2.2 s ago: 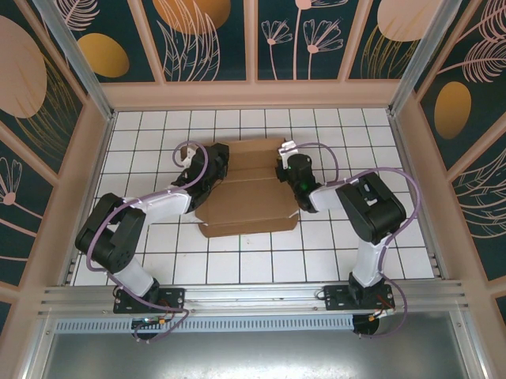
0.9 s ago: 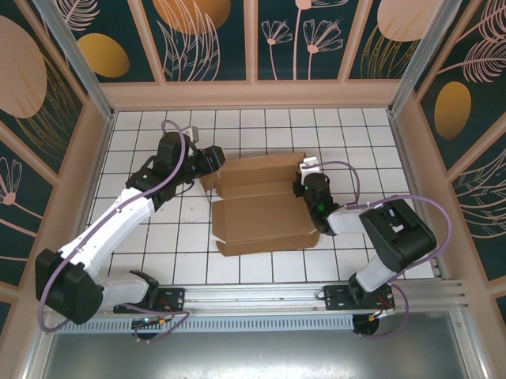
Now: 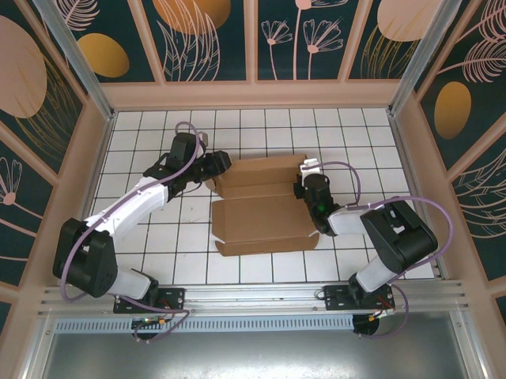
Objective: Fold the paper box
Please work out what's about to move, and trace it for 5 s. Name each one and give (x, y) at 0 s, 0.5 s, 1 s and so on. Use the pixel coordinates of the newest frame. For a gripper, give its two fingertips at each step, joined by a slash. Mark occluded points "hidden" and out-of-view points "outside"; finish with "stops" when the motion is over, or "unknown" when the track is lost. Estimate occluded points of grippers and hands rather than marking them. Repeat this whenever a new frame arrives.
brown cardboard box: (263, 205) (263, 205) (263, 205) (260, 201) (259, 194) (258, 193) (257, 192) (254, 192) (247, 191) (245, 193) (251, 199)
robot's left gripper: (218, 166)/(229, 161) (214, 166)/(225, 161) (179, 161)/(191, 159) (168, 169)/(182, 167) (181, 172)/(191, 172) (190, 169)/(201, 171) (203, 167)/(213, 171) (200, 157)/(214, 162) (197, 156)/(205, 158) (199, 157)/(201, 157) (194, 169)/(208, 169)
robot's right gripper: (303, 173)/(305, 172) (303, 172)/(305, 172) (303, 172)/(306, 171) (297, 164)/(299, 163) (295, 158)/(297, 157) (293, 159)/(296, 158) (293, 159)/(295, 158) (291, 159)/(294, 159) (288, 162)/(290, 161) (286, 163)/(287, 163) (293, 166)/(294, 166)

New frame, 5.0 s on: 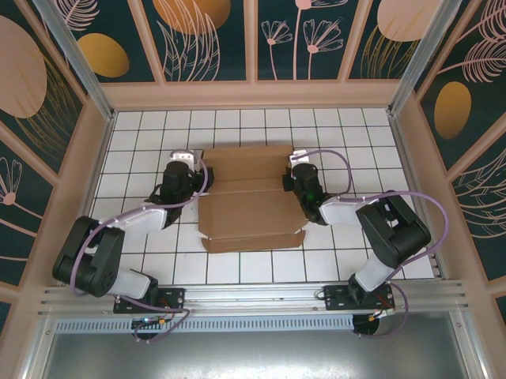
brown cardboard box: (251, 199) (255, 198) (255, 198) (255, 198) (255, 198) (255, 198) (255, 198) (255, 198) (251, 194) (250, 179) (252, 167)
robot's left gripper: (194, 169)/(208, 169) (196, 166)/(209, 166) (196, 149)/(211, 147) (207, 160)/(217, 157) (206, 158)/(216, 155) (206, 158)/(216, 155) (203, 157)/(217, 152) (178, 141)/(194, 136) (173, 149)/(190, 145) (173, 145)/(190, 141) (150, 136)/(166, 130)
robot's right gripper: (293, 166)/(294, 166) (296, 166)/(297, 166) (296, 167)/(298, 167) (295, 168)/(298, 168) (290, 167)/(307, 164) (291, 146)/(304, 144) (292, 152)/(305, 150) (260, 147)/(276, 134) (248, 157)/(257, 142) (267, 133)/(273, 128) (286, 170)/(297, 172)

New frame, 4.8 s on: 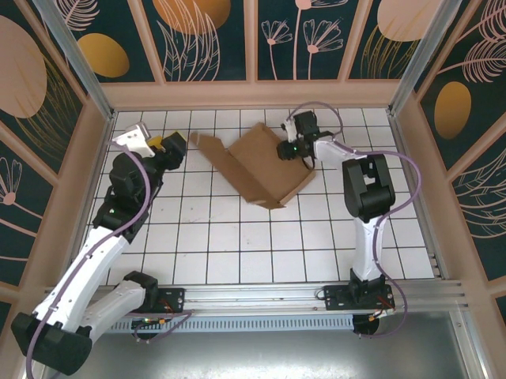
brown cardboard box: (255, 166) (248, 168) (241, 171) (236, 168) (226, 165) (239, 169) (224, 158) (226, 165) (230, 173) (232, 166) (245, 170)
robot's left gripper: (161, 137)/(177, 132) (155, 150)/(176, 137) (159, 175)/(181, 160) (148, 183)/(170, 166) (144, 175)/(168, 161) (144, 175)/(169, 161) (144, 176)/(168, 162) (144, 178)/(168, 164) (146, 179)/(170, 165) (146, 179)/(170, 165) (151, 177)/(175, 164)
robot's right gripper: (280, 151)/(288, 150) (265, 185)/(278, 191) (251, 161)/(264, 158) (219, 156)/(233, 146) (211, 154)/(225, 141) (241, 153)/(255, 139) (254, 149)/(256, 147) (268, 171)/(274, 166) (264, 168)/(275, 160) (272, 170)/(273, 169) (286, 179)/(292, 177)

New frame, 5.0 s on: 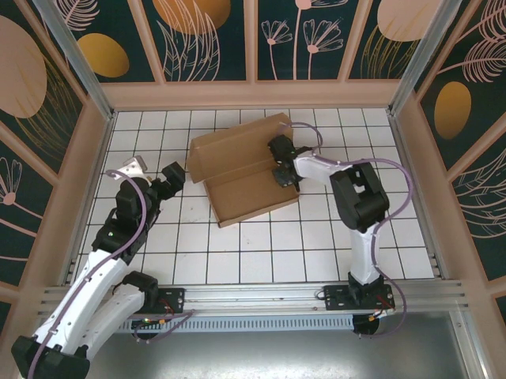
robot's left gripper: (151, 177)/(175, 164) (170, 173)/(196, 166) (168, 167)/(192, 166) (180, 173)/(197, 175) (194, 162)/(199, 163) (197, 161)/(198, 161) (198, 156)/(199, 156) (199, 153)/(201, 153) (200, 164)/(202, 164) (198, 177)/(202, 176) (191, 174)/(202, 172)
robot's right gripper: (286, 179)/(292, 177) (283, 174)/(299, 176) (292, 147)/(306, 143) (292, 144)/(304, 136) (291, 143)/(292, 142) (284, 145)/(284, 145) (283, 146)/(283, 146) (285, 142)/(285, 142) (284, 149)/(284, 149) (284, 155)/(284, 155) (285, 155)/(285, 155)

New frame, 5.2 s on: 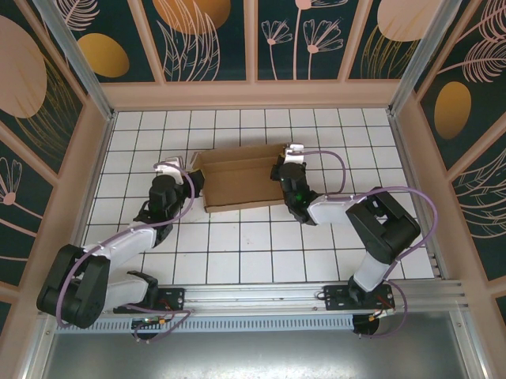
robot's left gripper: (186, 171)/(198, 170) (201, 165)/(203, 165) (201, 170)/(201, 170) (200, 173)/(200, 173) (198, 176)/(198, 176) (196, 176)/(197, 175) (196, 176)/(198, 176) (190, 187)/(201, 184) (162, 180)/(164, 179) (183, 175)/(197, 171) (194, 181)/(206, 178)
robot's right gripper: (285, 155)/(285, 155) (283, 154)/(283, 154) (284, 157)/(284, 157) (284, 162)/(284, 162) (281, 180)/(286, 181) (294, 182)/(307, 182) (291, 132)/(302, 133) (275, 159)/(286, 159) (278, 168)/(290, 168) (280, 182)/(297, 181) (287, 172)/(303, 173)

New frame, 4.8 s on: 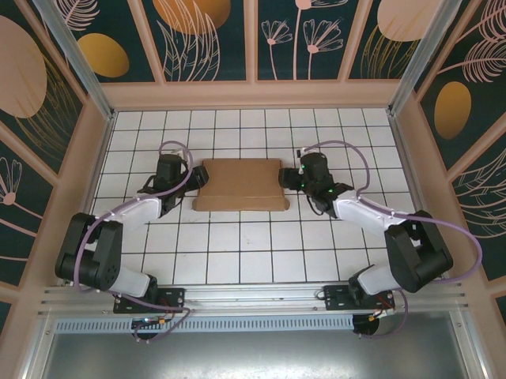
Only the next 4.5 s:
brown cardboard box: (241, 185) (245, 187) (250, 190) stops
robot's left gripper: (190, 176)/(203, 172) (197, 179)/(205, 176) (213, 176)/(216, 175) (217, 177)/(219, 177) (214, 177)/(219, 175) (212, 174)/(216, 173) (216, 176)/(218, 175) (215, 179)/(216, 178) (214, 179)/(214, 178) (208, 180)/(213, 177)
robot's right gripper: (284, 173)/(302, 172) (282, 180)/(293, 181) (293, 169)/(311, 174) (288, 184)/(306, 188) (258, 203)/(270, 183) (255, 204)/(259, 191) (267, 175)/(281, 162) (296, 170)/(314, 175) (285, 191)/(297, 201) (281, 190)/(285, 197)

